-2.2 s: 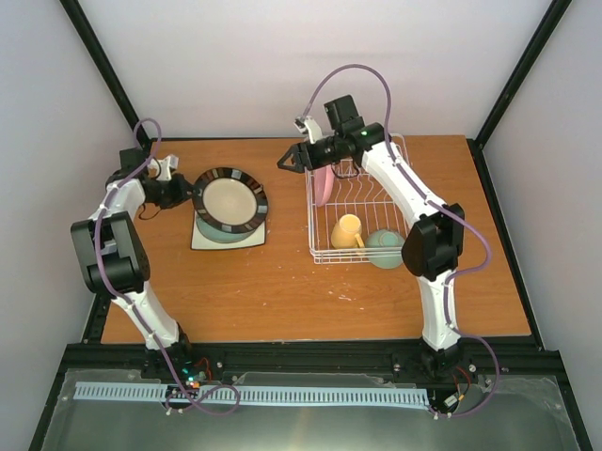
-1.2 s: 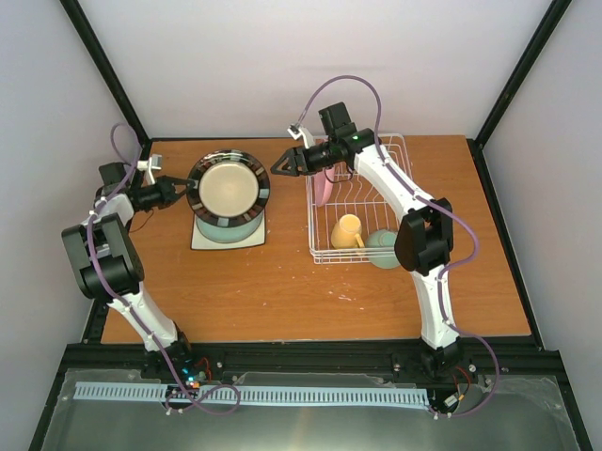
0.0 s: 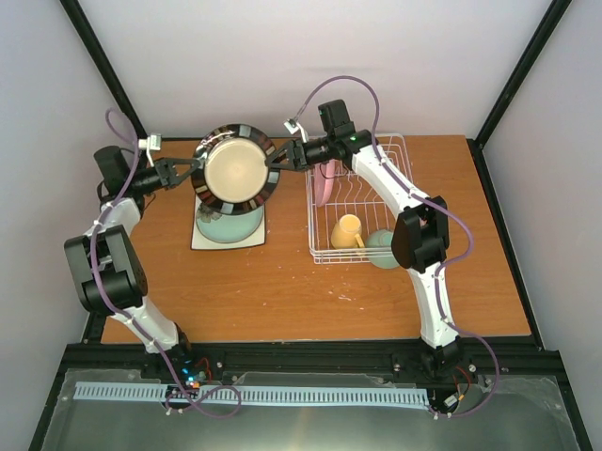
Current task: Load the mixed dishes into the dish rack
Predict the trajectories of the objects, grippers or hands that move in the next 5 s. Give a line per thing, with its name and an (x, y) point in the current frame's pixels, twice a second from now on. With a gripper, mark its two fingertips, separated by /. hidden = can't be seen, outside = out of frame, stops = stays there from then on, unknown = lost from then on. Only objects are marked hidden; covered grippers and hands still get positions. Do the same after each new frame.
cream plate with dark striped rim: (236, 169) (247, 170) (256, 170) (267, 154) (334, 130) (372, 152) (369, 160) (362, 162) (352, 172) (346, 175) (343, 171)
robot's left gripper: (200, 163)/(200, 163) (215, 158)/(215, 158) (208, 144)/(211, 140) (184, 128)/(196, 124) (170, 125)/(184, 120) (167, 126)/(181, 121) (167, 131)/(181, 126) (168, 135)/(182, 130) (167, 138)/(181, 133) (166, 138)/(181, 134) (175, 154)/(189, 149)
robot's right gripper: (266, 164)/(273, 166) (272, 163)/(273, 164) (276, 164)/(277, 164) (287, 151)/(289, 152) (347, 119)/(350, 119) (390, 152)/(393, 153) (384, 160)/(388, 160) (373, 160)/(377, 160) (364, 164)/(367, 164) (351, 171)/(361, 171) (343, 170)/(367, 168)

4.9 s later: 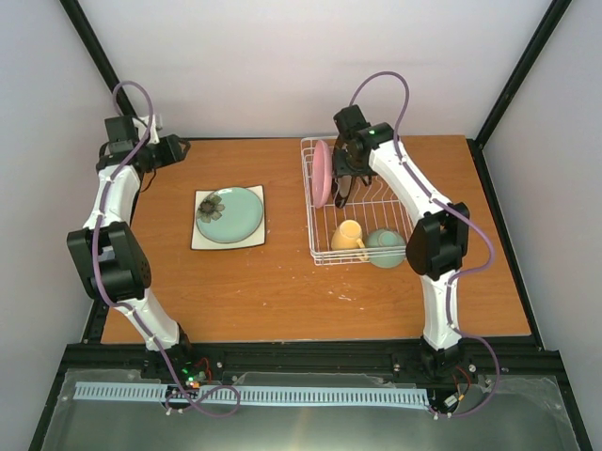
mint green plate with flower: (229, 215) (229, 215) (232, 215) (235, 214) (238, 213) (240, 203) (240, 175) (253, 151) (268, 137) (276, 132) (292, 131)
robot's left gripper: (173, 150)/(188, 145) (184, 191)/(192, 186) (189, 212)/(196, 208) (195, 218)/(201, 214) (210, 219)/(211, 218) (212, 205)/(213, 204) (211, 176)/(211, 176) (214, 137)/(214, 136) (237, 137)/(237, 136) (247, 128)/(248, 128) (248, 126)/(256, 123)
robot's right gripper: (342, 171)/(366, 169) (364, 147)/(391, 147) (380, 138)/(407, 141) (376, 137)/(403, 141) (375, 137)/(401, 141) (372, 138)/(397, 141) (342, 132)/(365, 132) (300, 137)/(311, 139) (294, 132)/(302, 136) (291, 136)/(294, 138) (298, 141)/(300, 142)

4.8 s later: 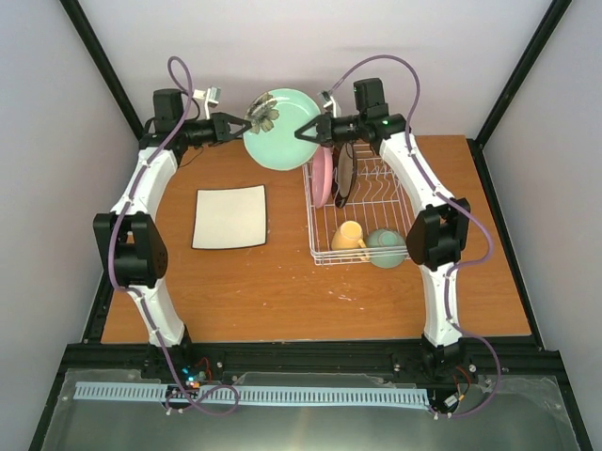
mint green plate with flower: (282, 130) (307, 132) (377, 111) (386, 170) (382, 174) (379, 166) (378, 163) (375, 171) stops
robot's left gripper: (250, 126)/(252, 125) (225, 117)/(239, 114) (187, 116)/(205, 112) (192, 127)/(209, 123) (194, 134)/(210, 130) (193, 137)/(209, 132) (192, 137)/(209, 132) (192, 137)/(208, 132) (192, 137)/(208, 132) (188, 164)/(201, 157) (191, 202)/(201, 196)
robot's right gripper: (296, 135)/(297, 136) (317, 140)/(319, 141) (387, 122)/(391, 122) (398, 176)/(402, 176) (391, 178)/(396, 177) (386, 167)/(390, 167) (387, 167)/(391, 167) (387, 169)/(392, 169) (377, 180)/(393, 180) (378, 178)/(402, 179) (405, 140)/(433, 145)

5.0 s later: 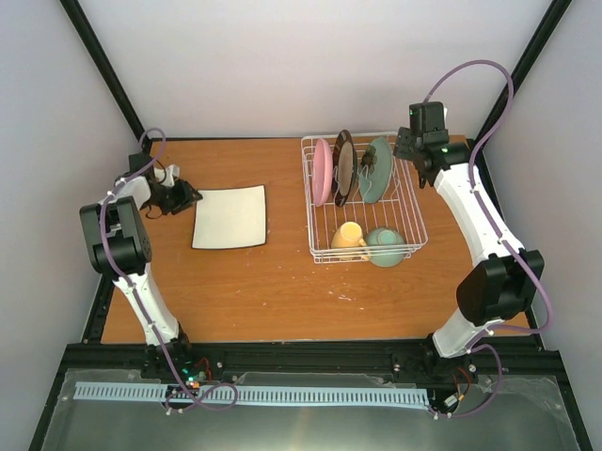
white square plate: (229, 217) (229, 217) (231, 217) (235, 213) (234, 202) (232, 198) (228, 194) (225, 191) (227, 191) (234, 190) (241, 190)
robot's left gripper: (191, 204)/(201, 197) (192, 212)/(202, 205) (201, 202)/(204, 200) (206, 199)/(206, 198) (203, 178)/(203, 178) (203, 177)/(204, 177) (199, 175)/(200, 175) (186, 164)/(186, 164) (192, 163)/(192, 162) (210, 150)/(210, 150) (211, 141)/(210, 137)
robot's right gripper: (406, 140)/(433, 145) (406, 140)/(432, 145) (403, 136)/(429, 141) (393, 136)/(417, 140) (351, 126)/(369, 126) (299, 141)/(311, 139) (272, 175)/(282, 174) (265, 176)/(273, 177) (255, 180)/(262, 180) (262, 176)/(262, 176) (269, 176)/(269, 176)

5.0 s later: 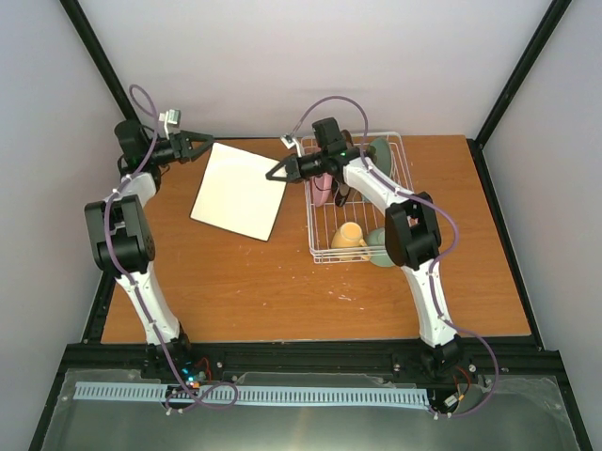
white square plate: (240, 191) (255, 171) (296, 132) (353, 129) (396, 126) (435, 139) (426, 147) (418, 151) (410, 153) (403, 156) (398, 158)
robot's left gripper: (212, 142)/(211, 138) (178, 135)/(182, 130) (180, 146)/(185, 141) (184, 156)/(188, 151) (193, 162)/(196, 156) stops
robot's right gripper: (268, 176)/(269, 176) (282, 157)/(282, 157) (316, 120)/(318, 120) (381, 124)/(383, 124) (425, 125)/(427, 126) (462, 139)/(463, 141) (450, 139)/(452, 140) (441, 136)/(443, 137) (418, 147)/(420, 147) (411, 152)/(412, 152) (394, 173)/(408, 174)

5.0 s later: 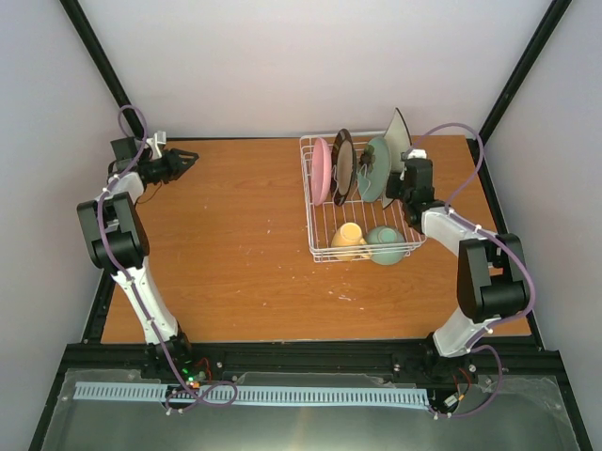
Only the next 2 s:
robot's left gripper: (195, 161)/(198, 156) (195, 161)/(199, 156) (209, 138)/(215, 135) (244, 112)/(254, 114) (271, 120)/(282, 124)
robot's right gripper: (393, 175)/(408, 176) (396, 179)/(423, 184) (413, 168)/(446, 178) (410, 133)/(446, 143) (392, 132)/(428, 139)

